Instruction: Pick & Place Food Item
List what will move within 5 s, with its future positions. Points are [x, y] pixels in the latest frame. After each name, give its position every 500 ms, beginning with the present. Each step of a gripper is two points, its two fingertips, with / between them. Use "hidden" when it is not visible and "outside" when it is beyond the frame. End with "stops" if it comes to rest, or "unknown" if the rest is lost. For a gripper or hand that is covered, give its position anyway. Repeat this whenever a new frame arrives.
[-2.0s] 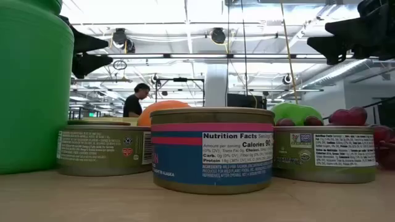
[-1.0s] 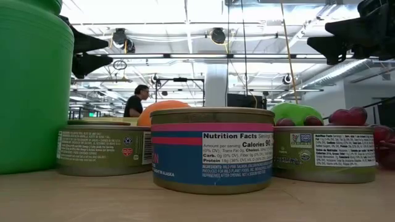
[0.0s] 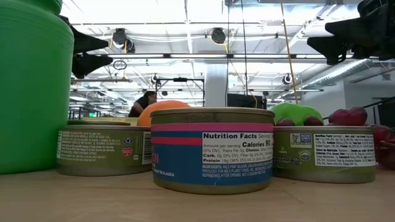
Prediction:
robot's right gripper: [323, 54]/[305, 63] [323, 54]/[305, 63] [323, 54]/[305, 63] [323, 54]/[305, 63] [323, 54]/[305, 63] [323, 54]/[305, 63] [323, 54]/[305, 63] [323, 54]/[305, 63] [323, 42]/[306, 62] [318, 36]/[304, 64] outside

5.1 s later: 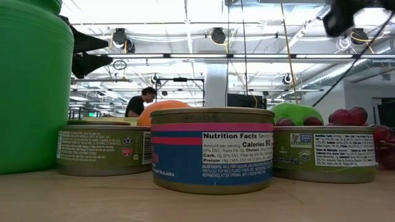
robot's left gripper: [114, 61]/[109, 45] [114, 61]/[109, 45] [114, 61]/[109, 45] [114, 61]/[109, 45] [114, 61]/[109, 45] [114, 61]/[109, 45] [117, 48]/[104, 21] [149, 12]/outside outside outside outside
robot's right gripper: outside outside/[282, 19] [285, 92]/[276, 93] [289, 122]/[283, 121] [284, 125]/[280, 126] [288, 53]/[276, 70] outside outside outside outside outside

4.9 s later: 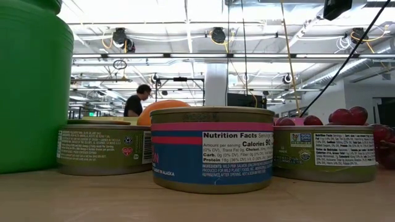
robot's left gripper: outside outside outside outside outside outside outside outside outside outside [184, 10]/[184, 10]

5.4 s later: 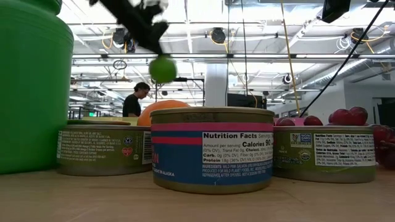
green apple: [163, 70] [140, 105] hidden hidden hidden hidden hidden hidden hidden hidden hidden
red bell pepper: hidden hidden hidden hidden hidden hidden hidden hidden hidden [207, 120] [249, 69]
robot's left gripper: [163, 61]/[163, 61] [142, 102]/[142, 102] [133, 116]/[133, 116] [127, 118]/[127, 118] [123, 116]/[132, 117] [135, 73]/[146, 68] [147, 45]/[156, 35] [151, 44]/[159, 33] [151, 44]/[159, 33] [151, 47]/[159, 36] [182, 53]/[187, 36]
robot's right gripper: outside outside outside outside outside [288, 27]/[279, 47] [238, 105]/[243, 108] [206, 105]/[219, 106] [203, 135]/[218, 136] [205, 127]/[214, 124] [263, 61]/[257, 70]

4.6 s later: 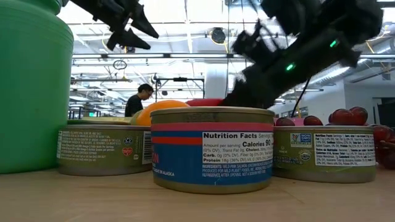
red bell pepper: [207, 120] [259, 57] [269, 38] [268, 40] [265, 34] [261, 22] [258, 13] [249, 4] [239, 0] hidden hidden
robot's left gripper: [152, 49]/[159, 38] [196, 45]/[200, 24] [226, 42]/[231, 19] [228, 50]/[234, 21] [239, 33]/[242, 2] [250, 29]/outside [252, 22]/outside [233, 4]/outside outside outside outside
robot's right gripper: [211, 119]/[218, 115] [276, 49]/[265, 62] [290, 30]/[275, 48] [282, 40]/[271, 54] [278, 25]/[266, 43] [276, 4]/[262, 29] [274, 3]/[261, 29] outside/[298, 21] [300, 13]/[286, 39] outside/[252, 3] outside

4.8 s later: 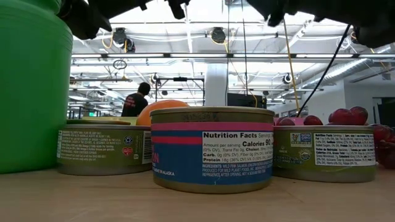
red bell pepper: hidden hidden hidden [247, 32] [268, 62] [267, 61] [267, 60] [266, 60] [265, 84] [351, 72] [351, 72]
robot's left gripper: outside outside outside [226, 6]/outside [266, 20]/outside [275, 35]/[289, 15] [276, 38]/[282, 28] [275, 17]/[275, 17] outside [238, 12]/[242, 5] [230, 24]/[241, 7]
robot's right gripper: outside outside outside [262, 41]/[251, 59] [277, 54]/[262, 71] [275, 56]/[261, 72] [275, 56]/[261, 72] [276, 53]/[260, 72] [290, 34]/[265, 65] [322, 32]/[269, 61] outside/[301, 62]

